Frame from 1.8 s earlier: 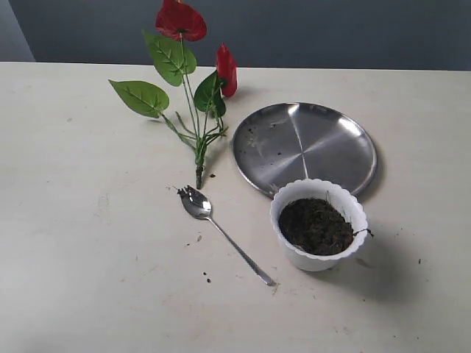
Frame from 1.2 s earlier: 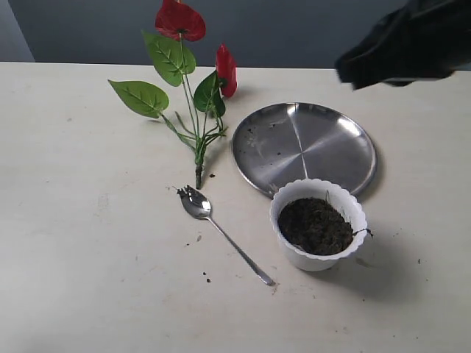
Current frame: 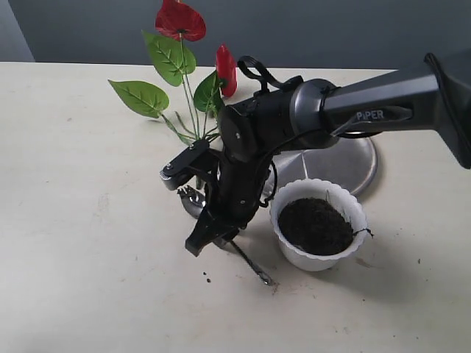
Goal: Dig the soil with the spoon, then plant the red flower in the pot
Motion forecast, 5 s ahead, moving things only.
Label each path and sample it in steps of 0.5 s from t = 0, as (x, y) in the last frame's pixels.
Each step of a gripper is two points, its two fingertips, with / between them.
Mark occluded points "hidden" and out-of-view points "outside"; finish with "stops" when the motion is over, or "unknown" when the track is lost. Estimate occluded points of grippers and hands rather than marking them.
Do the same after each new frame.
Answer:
metal spoon: (222, 232) (222, 232) (222, 234) (255, 168) (293, 123) (351, 158) (364, 175) (368, 173) (367, 171) (353, 181) (353, 181)
robot's right gripper: (216, 244)/(229, 228) (220, 244)/(228, 234) (224, 243)/(225, 241) (184, 209)/(186, 207) (291, 106)/(292, 103) (376, 168)/(376, 165) (371, 165)/(370, 163) (380, 167)/(378, 165) (364, 178)/(361, 176) (352, 184)/(349, 182) (353, 179)/(350, 178)

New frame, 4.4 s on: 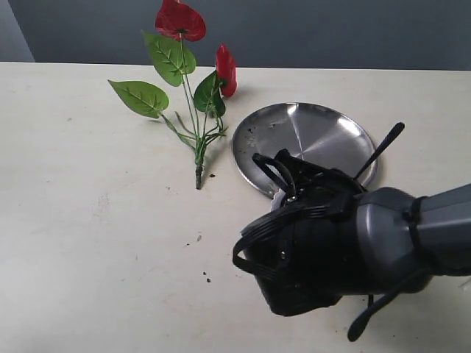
metal spoon: (353, 181) (353, 181) (351, 174) (354, 173) (360, 171) (375, 160) (382, 153) (362, 138) (340, 137) (315, 130) (312, 144)
robot's right gripper: (353, 186)/(350, 185) (350, 173)/(347, 171) (349, 184)/(347, 182) (349, 170)/(347, 168) (355, 186)/(353, 185) (386, 156)/(385, 153) (376, 152)/(377, 149) (362, 147)/(364, 146) (336, 129)/(337, 128) (314, 132)/(316, 132) (314, 147)/(316, 146)

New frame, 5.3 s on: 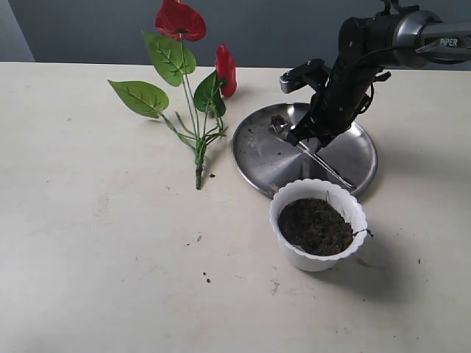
red flower with green leaves: (184, 88) (184, 88) (184, 88) (184, 88) (184, 88) (184, 88) (157, 99) (226, 46) (309, 17) (350, 49) (300, 77)
robot's right gripper: (310, 149)/(319, 144) (282, 108)/(296, 105) (189, 103)/(214, 95) (185, 124)/(211, 119) (191, 128)/(217, 126) (189, 131)/(215, 130) (193, 138)/(196, 137) (187, 76)/(192, 75) outside (408, 95)/(413, 94) (330, 136)/(335, 135)

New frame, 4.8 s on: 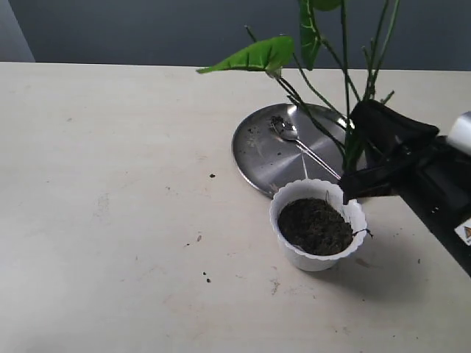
red flower with green leaves: (320, 63) (278, 96) (268, 113) (257, 122) (254, 124) (252, 126) (245, 128) (242, 128) (244, 126) stops
robot's right gripper: (361, 108)/(367, 107) (318, 150)/(323, 148) (310, 166)/(315, 165) (302, 175)/(307, 173) (302, 176)/(306, 174) (299, 178)/(303, 176) (296, 187)/(307, 182) (296, 189)/(307, 183) (292, 190)/(311, 181) (307, 174)/(328, 166) (336, 124)/(336, 124)

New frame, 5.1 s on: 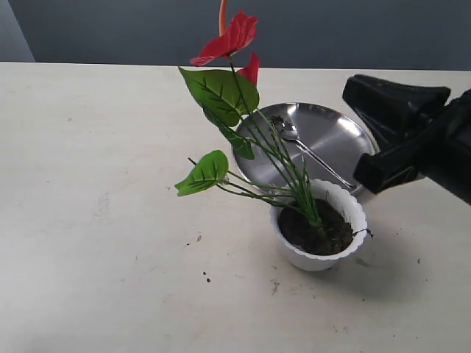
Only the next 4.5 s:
robot's right gripper: (351, 85)/(351, 85) (434, 84)/(434, 84) outside outside outside outside stops

